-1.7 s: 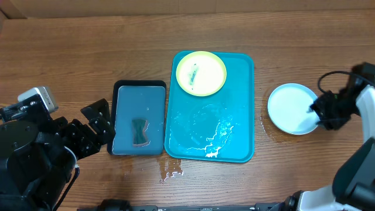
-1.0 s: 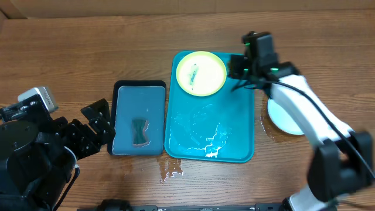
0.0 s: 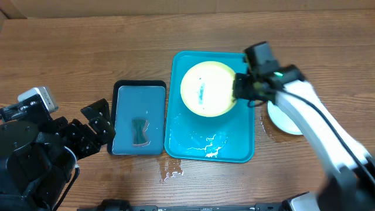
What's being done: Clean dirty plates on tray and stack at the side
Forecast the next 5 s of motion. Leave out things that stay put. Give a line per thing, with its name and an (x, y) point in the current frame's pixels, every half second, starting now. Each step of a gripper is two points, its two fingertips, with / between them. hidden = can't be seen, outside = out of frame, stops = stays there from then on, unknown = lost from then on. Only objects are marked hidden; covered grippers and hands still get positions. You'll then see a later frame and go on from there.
yellow plate: (209, 88) (207, 103) (205, 117) (205, 120) (205, 120) (205, 120) (205, 120) (203, 124) stops
dark green sponge: (140, 132) (140, 132) (140, 132) (140, 133) hidden hidden hidden (150, 89) (188, 116) (199, 119) (202, 134)
robot's left gripper: (69, 119)/(106, 102) (70, 122)/(106, 104) (97, 132)/(132, 121) (124, 137)/(141, 133) (139, 140)/(140, 140) (130, 118)/(130, 118) (123, 115)/(123, 115) (151, 98)/(151, 98) (193, 123)/(193, 123) (195, 120)/(195, 120) (204, 138)/(204, 138)
robot's right gripper: (240, 91)/(240, 91) (237, 120)/(237, 120) (232, 127)/(240, 129) (239, 121)/(248, 123) (239, 120)/(247, 121) (238, 114)/(246, 115) (230, 125)/(232, 125) (228, 129)/(228, 129) stops

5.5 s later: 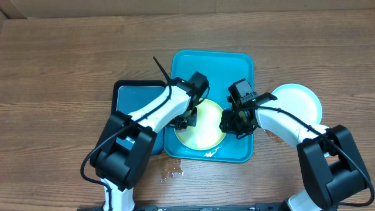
yellow plate: (200, 124) (202, 123) (201, 124) (198, 126) (199, 129) (196, 125) (180, 108) (156, 99) (135, 101) (137, 99) (136, 97)
dark green sponge: (183, 123) (214, 121) (197, 126) (181, 126) hidden (148, 122) (147, 128) (147, 131) (147, 131) hidden hidden
robot's left gripper: (177, 125)/(177, 125) (215, 123)/(215, 123) (205, 139)/(205, 139) (174, 129)/(174, 129) (154, 107)/(155, 107) (142, 133)/(144, 132) (121, 119)/(148, 111) (97, 108)/(133, 98) (90, 118)/(128, 108) stops
robot's right gripper: (226, 130)/(226, 130) (227, 130)/(227, 130) (227, 130)/(227, 130) (224, 131)/(224, 131) (225, 131)/(225, 131) (225, 131)/(225, 131) (228, 116)/(229, 116) (180, 93)/(180, 93) (169, 96)/(170, 96) (171, 96)/(171, 96) (166, 95)/(166, 95)

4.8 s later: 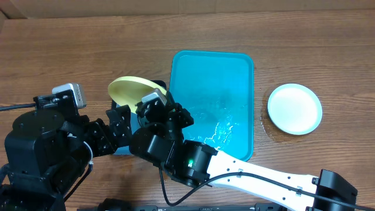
yellow plate: (137, 97) (134, 97) (134, 97) (142, 95) (166, 77) (290, 77) (293, 100) (295, 108) stops
robot's right gripper: (170, 95)/(170, 95) (166, 95)/(166, 95) (166, 95)/(166, 95) (166, 96)/(166, 96) (197, 80)/(197, 80) (306, 96)/(306, 96) (302, 124)/(310, 135) (239, 120)/(261, 123) (248, 99)/(276, 89) (264, 128)/(294, 120) (266, 122)/(294, 116)

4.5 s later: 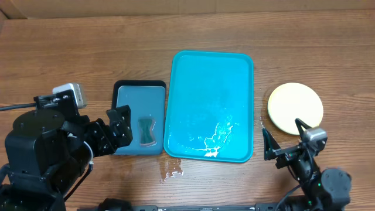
robot's left gripper: (91, 118)/(128, 109) (91, 118)/(128, 109) (91, 118)/(128, 109) (88, 99)/(123, 89) (109, 119)/(138, 120) (116, 123)/(142, 123) stops

